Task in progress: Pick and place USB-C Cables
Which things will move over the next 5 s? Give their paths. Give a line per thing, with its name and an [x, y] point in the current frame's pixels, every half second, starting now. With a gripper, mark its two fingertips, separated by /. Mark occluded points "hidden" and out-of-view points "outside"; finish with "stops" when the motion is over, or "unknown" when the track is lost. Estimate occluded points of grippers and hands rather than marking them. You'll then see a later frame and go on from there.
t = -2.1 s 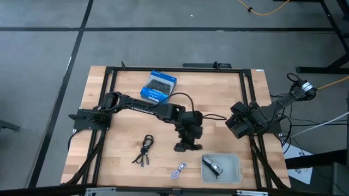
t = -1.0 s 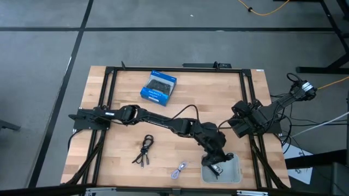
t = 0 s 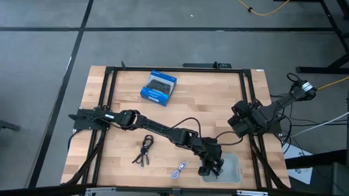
black bundled cable: [217, 164] [223, 167] [226, 174] [224, 175] stops
robot's left gripper: [220, 163]/[220, 167] [224, 162]/[223, 167] [229, 163]/[227, 170] [225, 165]/[223, 171] [218, 183]/[215, 190] [223, 181]/[222, 183] [193, 149]/[193, 149] [157, 118]/[157, 118] [154, 105]/[154, 105] [156, 103]/[156, 103] [156, 99]/[156, 99]
robot's right gripper: [236, 113]/[242, 108] [236, 113]/[242, 108] [236, 113]/[242, 108] [236, 113]/[242, 108] [236, 113]/[243, 108] [236, 114]/[242, 109] [229, 120]/[235, 114] [220, 178]/[218, 169] outside outside [224, 195]/[224, 195]

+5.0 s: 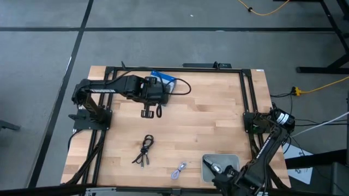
black bundled cable: [223, 174] [223, 174] hidden hidden hidden [224, 166] stops
robot's left gripper: [156, 99]/[156, 99] [157, 100]/[157, 100] [158, 100]/[158, 100] [158, 100]/[158, 100] [158, 100]/[158, 100] [159, 100]/[159, 100] [161, 100]/[161, 100] [161, 100]/[161, 100] [160, 101]/[160, 101] [146, 119]/[146, 120] [148, 126]/[148, 129]
robot's right gripper: [224, 195]/[224, 195] [223, 190]/[223, 190] [218, 182]/[218, 182] [218, 169]/[218, 169] [213, 169]/[213, 168] [205, 158]/[205, 158] [206, 155]/[206, 155] [218, 154]/[218, 153] [215, 116]/[215, 116] [232, 103]/[232, 102] [223, 95]/[223, 95]

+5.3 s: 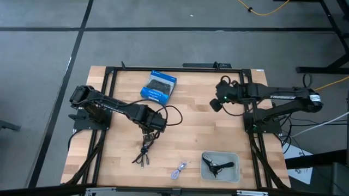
black looped cable with multiple plugs: [145, 151] [144, 151] [144, 152] [147, 143] hidden [195, 138] [188, 139] [183, 146] stops
robot's left gripper: [149, 123]/[150, 128] [149, 137]/[151, 143] [146, 143]/[147, 149] [153, 142]/[153, 143] [185, 141]/[185, 142] [204, 142]/[204, 142] [197, 143]/[197, 144] [190, 149]/[189, 150] [189, 146]/[189, 150] [189, 151]/[190, 156] [183, 160]/[185, 164]
robot's right gripper: [216, 95]/[216, 95] [215, 98]/[216, 98] [218, 103]/[218, 103] [216, 101]/[216, 101] [227, 104]/[227, 104] [228, 107]/[229, 107] [216, 117]/[216, 117] [214, 120]/[215, 120] [214, 121]/[215, 121] [215, 122]/[215, 122] [218, 127]/[218, 127]

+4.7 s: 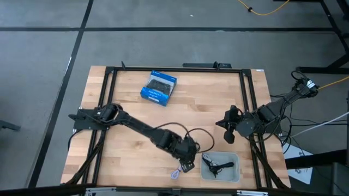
lavender coiled cable: [178, 170] [178, 171] [177, 171] [176, 171] hidden hidden hidden hidden [211, 164] stops
robot's left gripper: [187, 155]/[189, 159] [177, 161]/[180, 165] [178, 163]/[181, 167] [178, 168]/[180, 171] [202, 162]/[202, 163] [220, 158]/[220, 159] [218, 161]/[217, 165] [212, 159]/[212, 163] [173, 134]/[172, 139] [149, 131]/[147, 136] [138, 134]/[137, 138]
robot's right gripper: [216, 124]/[216, 124] [218, 128]/[218, 128] [219, 129]/[219, 129] [220, 129]/[220, 128] [220, 128]/[220, 128] [225, 126]/[225, 126] [225, 126]/[225, 126] [224, 126]/[224, 126] [209, 112]/[209, 112] [192, 110]/[192, 110] [182, 119]/[182, 119]

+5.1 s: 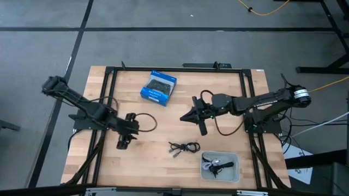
robot's left gripper: [139, 135]/[138, 139] [145, 129]/[144, 133] [144, 129]/[143, 133] [145, 125]/[144, 129] [146, 121]/[146, 125] [143, 110]/[143, 114] [137, 106]/[137, 111] [138, 110]/[138, 114] stops
robot's right gripper: [181, 120]/[180, 120] [178, 124]/[178, 123] [178, 130]/[178, 130] [175, 128]/[175, 128] [174, 126]/[174, 126] [178, 129]/[178, 129] [173, 130]/[173, 129] [183, 132]/[183, 132] [184, 145]/[184, 143] [185, 150]/[185, 144] [184, 152]/[185, 147]

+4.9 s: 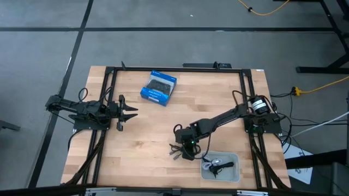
black looped cable with multiple plugs: [185, 150] hidden hidden hidden hidden [218, 162] [217, 164] [223, 162] [224, 162] [225, 164] [227, 166]
robot's right gripper: [184, 151]/[185, 146] [182, 150]/[182, 147] [186, 142]/[187, 139] [206, 148]/[208, 145] [224, 158]/[227, 155] [220, 162]/[222, 159] [220, 168]/[222, 164] [219, 168]/[226, 159] [218, 168]/[223, 158] [204, 178]/[202, 165] [206, 160]/[201, 147]

